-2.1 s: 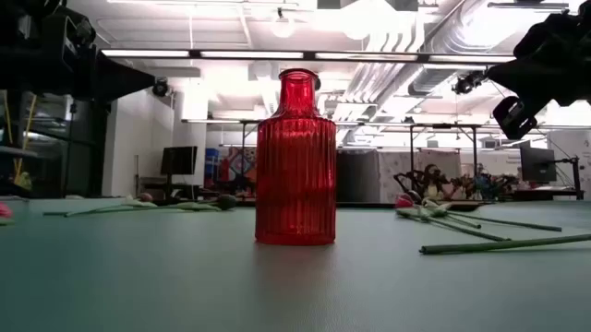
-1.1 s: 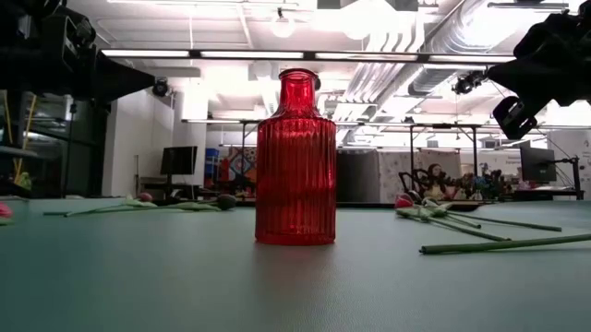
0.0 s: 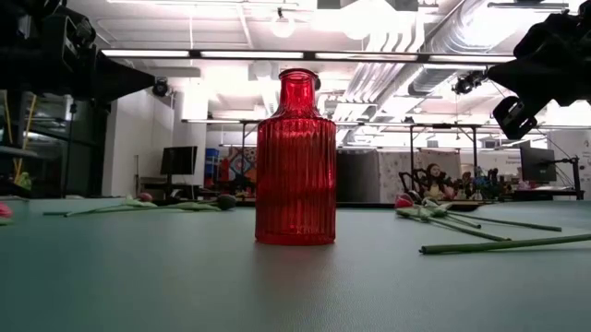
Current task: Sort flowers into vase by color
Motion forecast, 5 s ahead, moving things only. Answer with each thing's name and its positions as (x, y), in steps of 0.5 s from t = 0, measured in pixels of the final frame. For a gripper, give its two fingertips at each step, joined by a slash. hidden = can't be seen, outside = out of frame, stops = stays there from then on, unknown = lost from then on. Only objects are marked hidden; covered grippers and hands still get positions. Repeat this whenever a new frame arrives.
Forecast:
dark purple tulip: (162, 207) (162, 207) (162, 207) (162, 207) (162, 207) (162, 207) (162, 207) (222, 108) (282, 22) (303, 60) (306, 80)
robot's left gripper: (155, 82)/(155, 82) (155, 82)/(155, 81) (154, 54)/(154, 54) (177, 67)/(177, 67) (183, 154)/(190, 153) (180, 194)/(197, 194) (177, 212)/(189, 215) (203, 153)/(203, 153) outside (307, 35)/(307, 35) (310, 49)/(310, 49)

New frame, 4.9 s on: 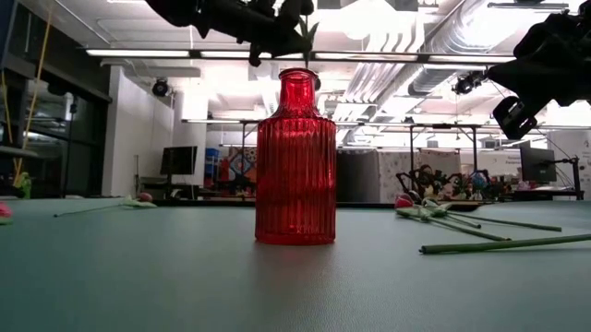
dark purple tulip: (307, 78) (304, 92) (299, 117) stops
red tulip: (554, 241) (554, 241) (554, 241) (554, 241) (554, 241) (554, 241) (554, 241) (554, 241) (554, 241) (549, 240) (549, 214)
dark purple tulip: (466, 213) (466, 213) (466, 213) (466, 213) (466, 213) (466, 213) (466, 213) (466, 213) (466, 213) (466, 213) (454, 213)
robot's left gripper: (310, 47)/(310, 47) (305, 59)/(308, 56) (302, 71)/(315, 55) (260, 70)/(272, 54) (254, 45)/(265, 17) (251, 46)/(263, 20) (243, 57)/(257, 34) (231, 67)/(243, 45) (232, 66)/(243, 44) stops
robot's right gripper: (489, 79)/(488, 79) (488, 79)/(488, 79) (488, 79)/(488, 79) (488, 79)/(488, 79) (483, 80)/(483, 80) (426, 33)/(426, 33) (567, 81)/(571, 86) outside outside outside outside

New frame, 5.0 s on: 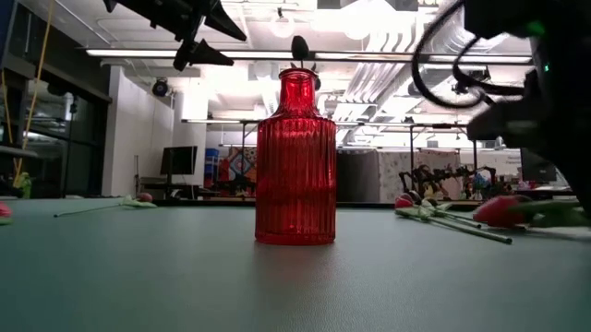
red tulip: (549, 214) (538, 94) (527, 71) (517, 73) hidden (521, 220) (504, 219) stops
dark purple tulip: (561, 215) (528, 115) hidden hidden hidden hidden (349, 42) (332, 66) (323, 82) (326, 96) (328, 117)
robot's left gripper: (234, 62)/(245, 40) (236, 57)/(247, 34) (237, 56)/(248, 33) (240, 50)/(250, 25) (240, 50)/(250, 25) (246, 29)/(252, 0) outside outside stops
robot's right gripper: outside outside outside outside outside outside (340, 42)/(340, 42) (329, 54)/(329, 54) (325, 64)/(325, 64) (324, 69)/(331, 78) (363, 79)/(374, 94)

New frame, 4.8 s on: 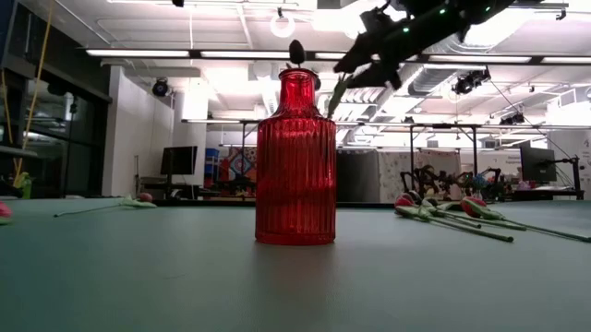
robot's right gripper: (337, 71)/(347, 86) (411, 118)/(430, 128) (421, 192)/(445, 194) (429, 204)/(448, 205) (440, 195)/(457, 195) (432, 206)/(448, 207) (424, 203)/(440, 204) (429, 206)/(445, 207) (430, 193)/(447, 194) (440, 195)/(456, 196) (438, 195)/(455, 195)

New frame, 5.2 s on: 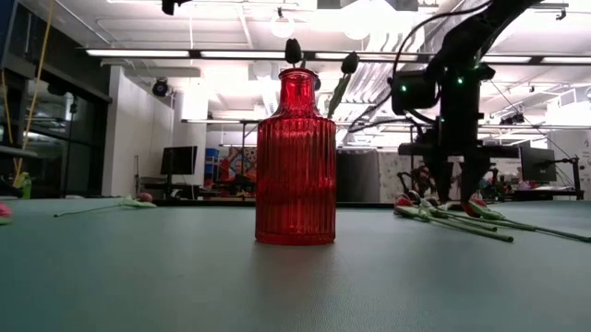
dark purple tulip: (440, 214) (440, 214) (442, 210) (438, 175) (402, 105) (360, 81) (318, 57) (316, 75) (317, 86) (323, 111) (324, 113)
robot's right gripper: (446, 202)/(463, 202) (435, 208)/(453, 209) (442, 219)/(457, 219) (431, 175)/(432, 175) (382, 62)/(382, 62) outside (318, 35)/(318, 35) (316, 54)/(316, 54) (312, 60)/(318, 64) (318, 51)/(333, 65) (339, 16)/(352, 32)

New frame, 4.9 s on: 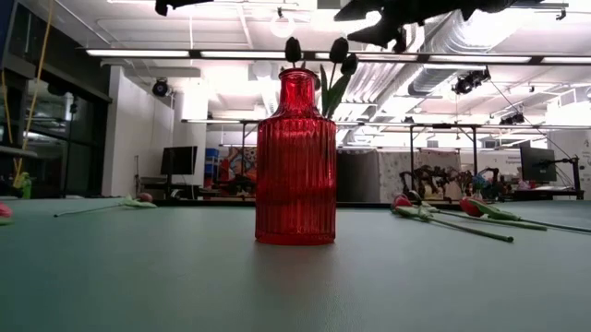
red tulip: (513, 218) (513, 218) (513, 218) (513, 218) (505, 202) (482, 162) (413, 86) (323, 28) (316, 20) (321, 17) (324, 17)
robot's left gripper: outside (218, 2)/outside (230, 21)/outside (235, 23)/(244, 0) (235, 21)/outside (235, 21)/outside (230, 26)/(242, 7) stops
robot's right gripper: (334, 20)/(348, 36) (363, 19)/(375, 39) (472, 140)/(501, 143) (474, 183)/(501, 178) (487, 226)/(515, 224) (484, 204)/(485, 204) (388, 35)/(388, 35) outside outside outside outside

